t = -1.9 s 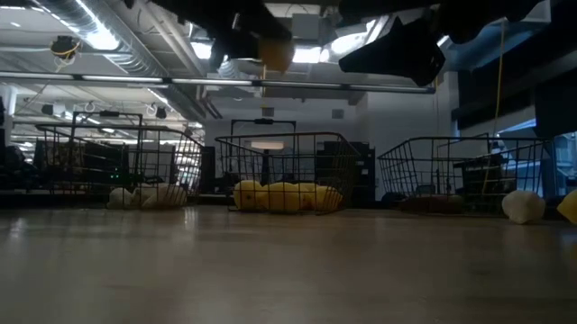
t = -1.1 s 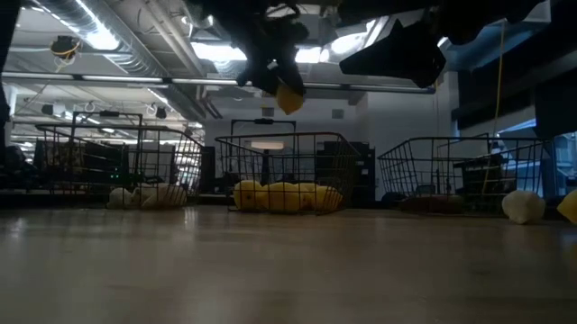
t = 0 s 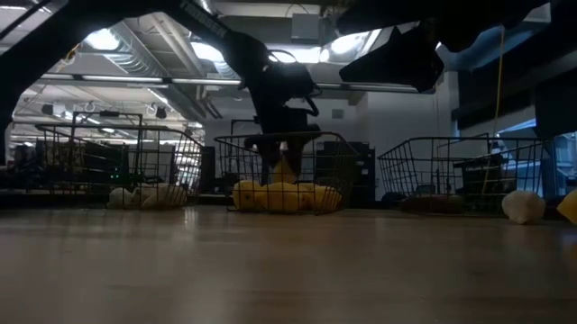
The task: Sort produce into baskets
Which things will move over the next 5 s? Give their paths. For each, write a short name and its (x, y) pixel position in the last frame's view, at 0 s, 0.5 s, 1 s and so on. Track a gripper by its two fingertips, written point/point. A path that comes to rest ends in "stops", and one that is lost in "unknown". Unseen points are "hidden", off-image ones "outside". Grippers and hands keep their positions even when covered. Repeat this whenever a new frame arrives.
yellow lemon: (283, 175) (285, 185) (287, 193) stops
yellow lemon: (572, 207) (572, 207) (572, 207) (572, 207) (572, 207) (572, 207) (573, 207) (568, 201) (540, 176) (511, 151) (427, 78)
robot's left gripper: (284, 174)/(298, 174) (281, 171)/(297, 173) (285, 142)/(302, 141) (289, 32)/(303, 19) (279, 28)/outside (273, 53)/(276, 18) (272, 54)/(277, 21) (275, 50)/(281, 16) (276, 51)/(283, 17) (275, 51)/(283, 16) (276, 47)/(284, 11)
robot's right gripper: (338, 32)/(341, 79) (339, 34)/(342, 80) (339, 34)/(342, 80) (374, 30)/(371, 73) (508, 82)/(492, 111) outside outside outside outside (541, 182)/(543, 199) (393, 33)/(391, 61)

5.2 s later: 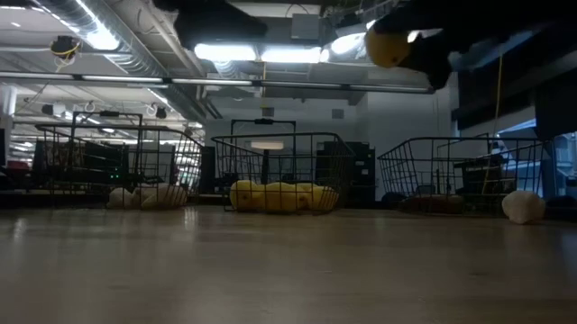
yellow lemon: (388, 44) (330, 56) (293, 111) (291, 135) (289, 160) (287, 180) (286, 183) stops
robot's left gripper: (270, 31)/outside (245, 64)/(248, 31) (243, 70)/(245, 40) (243, 71)/(246, 39) (243, 71)/(247, 38) (243, 70)/(247, 37) (242, 72)/(246, 39) (243, 71)/(246, 38) (240, 76)/(244, 45) (240, 77)/(243, 46) (238, 82)/(240, 53)
robot's right gripper: (374, 33)/(374, 59) (317, 48)/(323, 64) (283, 110)/(293, 116) (283, 164)/(294, 167) (277, 170)/(291, 172) (277, 170)/(295, 171) (312, 81)/(322, 89) outside/(440, 22) outside outside outside

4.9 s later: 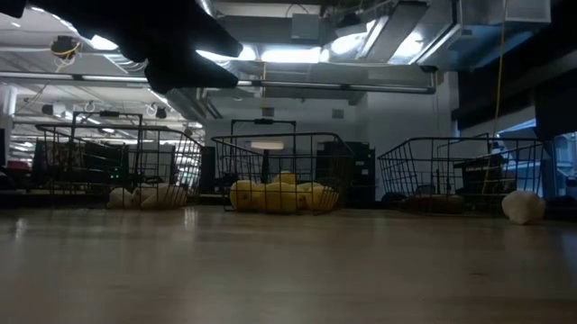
orange: hidden hidden hidden hidden (400, 40) (313, 50) (300, 106) (299, 153) (300, 175) (299, 179) (298, 180)
robot's right gripper: outside outside outside outside (378, 52)/(369, 59) (301, 55)/(308, 58) (293, 117)/(302, 119) (292, 168)/(299, 169) (298, 182)/(305, 184) (296, 182)/(306, 184) (306, 140)/(314, 146)

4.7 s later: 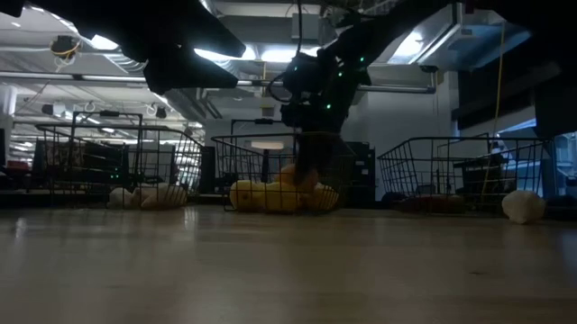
robot's right gripper: (299, 178)/(309, 180) (318, 99)/(324, 109) (407, 19)/(399, 46) (514, 63)/(499, 85) outside outside outside outside outside (430, 83)/(427, 115) (342, 49)/(348, 71)

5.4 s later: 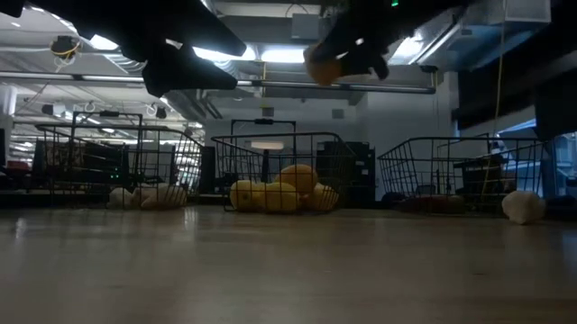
orange: (324, 65) (287, 111) (281, 138) (284, 159) (283, 165) (280, 168) (274, 173) (269, 178) stops
robot's right gripper: (313, 62)/(323, 75) (276, 109)/(287, 116) (275, 163)/(287, 166) (280, 168)/(292, 169) (280, 172)/(292, 174) (277, 172)/(290, 175) (273, 173)/(293, 176) (281, 85)/(294, 95) (375, 2)/(363, 34) outside/(509, 39) outside

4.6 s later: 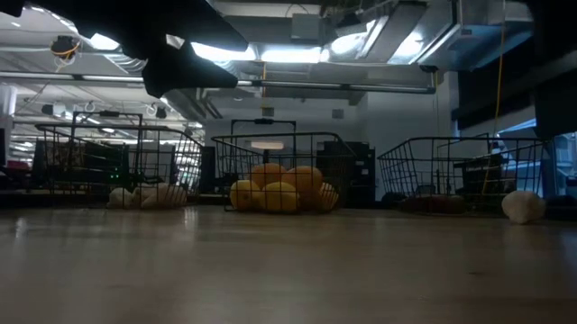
robot's left gripper: (238, 82)/(246, 49) (238, 83)/(246, 49) (237, 83)/(246, 50) (237, 83)/(246, 51) (237, 83)/(246, 51) (237, 84)/(245, 53) (236, 84)/(245, 53) (236, 84)/(245, 52) (236, 84)/(245, 53) (237, 84)/(245, 52) (242, 73)/(250, 38)
robot's right gripper: outside/(547, 56) outside outside outside outside outside outside outside outside outside (528, 105)/(526, 106)

